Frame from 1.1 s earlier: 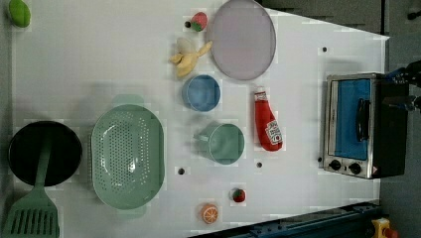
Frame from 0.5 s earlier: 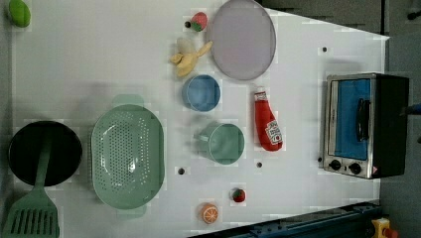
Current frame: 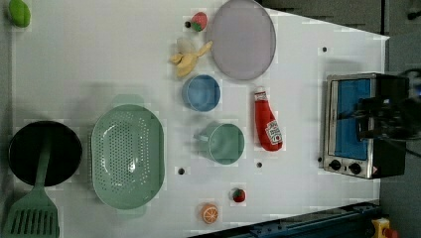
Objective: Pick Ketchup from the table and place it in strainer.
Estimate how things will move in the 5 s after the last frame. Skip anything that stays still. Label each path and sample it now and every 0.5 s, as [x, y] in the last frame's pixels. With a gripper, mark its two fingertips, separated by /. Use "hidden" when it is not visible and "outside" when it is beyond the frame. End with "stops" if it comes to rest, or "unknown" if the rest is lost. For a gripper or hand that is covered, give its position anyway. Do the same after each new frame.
red ketchup bottle: [267, 122] [267, 122] [267, 122] [270, 121] [277, 121] [287, 119] [339, 99] [280, 115] [169, 156] [124, 158] [123, 158]
robot gripper: [343, 114]/[337, 118] [316, 119]/[309, 122] [289, 123]/[281, 125] [277, 126]/[267, 129] [282, 128]/[270, 131] [289, 130]/[275, 133] [335, 118]/[319, 117] [274, 137]/[256, 134] [169, 177]/[153, 175] [146, 172]/[138, 172] [243, 139]/[235, 141]

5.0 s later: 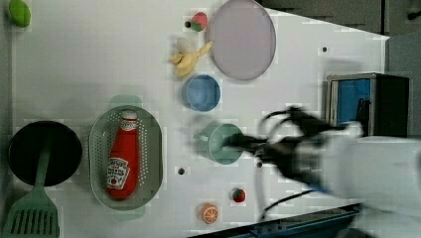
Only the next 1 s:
robot gripper: [233, 143]/[222, 142] [361, 95]/[380, 133] [382, 111]/[395, 144]

